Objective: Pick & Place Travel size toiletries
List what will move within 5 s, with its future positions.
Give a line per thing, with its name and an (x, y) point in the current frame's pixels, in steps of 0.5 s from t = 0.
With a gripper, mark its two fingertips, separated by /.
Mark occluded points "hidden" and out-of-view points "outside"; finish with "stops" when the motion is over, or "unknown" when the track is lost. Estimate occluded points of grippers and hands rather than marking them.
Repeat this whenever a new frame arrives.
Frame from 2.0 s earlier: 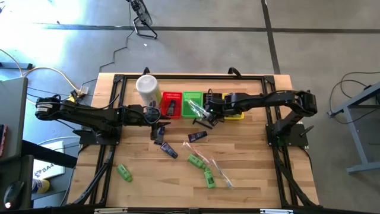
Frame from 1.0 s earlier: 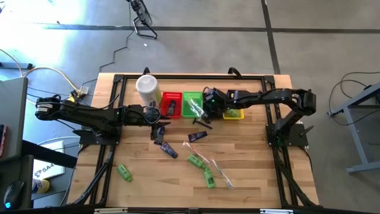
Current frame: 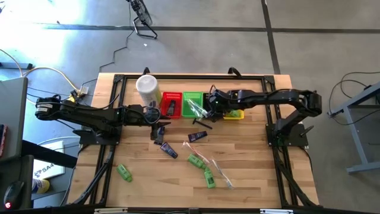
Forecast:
toothbrush in clear wrapper: (198, 109) (197, 109) (196, 109) (193, 109) (190, 109) stops
robot's right gripper: (214, 108)/(214, 108) (212, 109)/(212, 109) (209, 112)/(209, 112) (197, 113)/(197, 113) (194, 115)/(194, 115) (201, 124)/(201, 124) (211, 134)/(211, 134) (212, 137)/(212, 137) (210, 136)/(210, 136) (204, 133)/(204, 133) (205, 127)/(205, 127)

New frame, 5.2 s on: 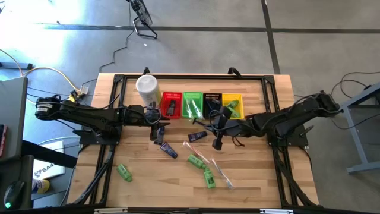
robot's right gripper: (205, 127)/(205, 127) (204, 137)/(204, 137) (205, 142)/(205, 142) (214, 137)/(214, 137) (212, 143)/(212, 143) (216, 135)/(216, 135) (215, 133)/(215, 133) (216, 130)/(216, 130) (214, 133)/(218, 128) (212, 132)/(215, 127) (208, 131)/(211, 127)

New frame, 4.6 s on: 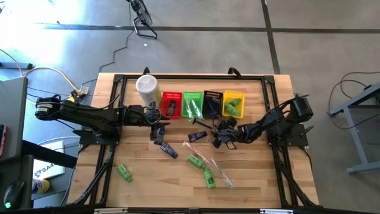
dark disposable razor: (202, 124) (202, 124) (202, 124) (202, 123) (203, 121) (205, 119) (207, 114) (209, 105) (212, 102) (213, 104) (214, 105)
robot's right gripper: (210, 131)/(214, 126) (208, 131)/(211, 127) (209, 131)/(211, 127) (210, 130)/(210, 129) (210, 132)/(211, 131) (210, 133)/(211, 132) (213, 120)/(214, 120) (214, 113)/(215, 112) (217, 110)/(218, 110) stops

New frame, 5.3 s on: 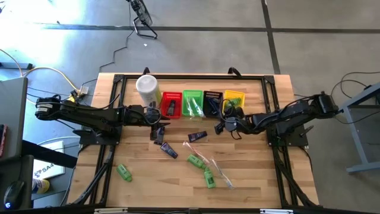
robot's right gripper: (217, 117)/(217, 117) (229, 122)/(229, 122) (235, 117)/(235, 117) (236, 116)/(236, 116) (226, 123)/(226, 123) (218, 122)/(218, 122) (218, 118)/(218, 118) (219, 116)/(219, 116) (217, 121)/(217, 121) (225, 113)/(225, 113) (226, 114)/(226, 114)

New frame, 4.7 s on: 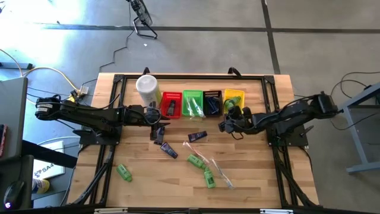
robot's right gripper: (226, 114)/(226, 114) (225, 114)/(225, 114) (224, 114)/(224, 114) (219, 128)/(219, 128) (217, 134)/(218, 134) (218, 133)/(218, 133) (217, 130)/(217, 130) (214, 128)/(214, 128) (208, 130)/(208, 130) (207, 138)/(207, 138) (219, 146)/(219, 146)

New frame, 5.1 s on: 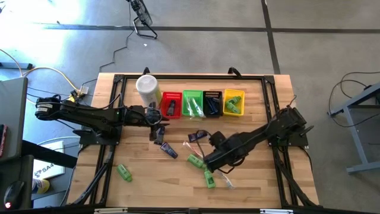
small green bottle: (209, 178) (209, 178) (209, 178) (209, 178) (209, 178) (209, 178) (209, 178) (209, 177) (211, 177) (214, 167) (217, 151)
robot's right gripper: (222, 149)/(222, 149) (215, 162)/(215, 162) (211, 167)/(217, 162) (207, 171)/(216, 166) (205, 176)/(214, 169) (206, 178)/(214, 172) (206, 179)/(214, 173) (208, 178)/(213, 174) (209, 179)/(214, 175) (209, 179)/(214, 175) (211, 172)/(215, 167)

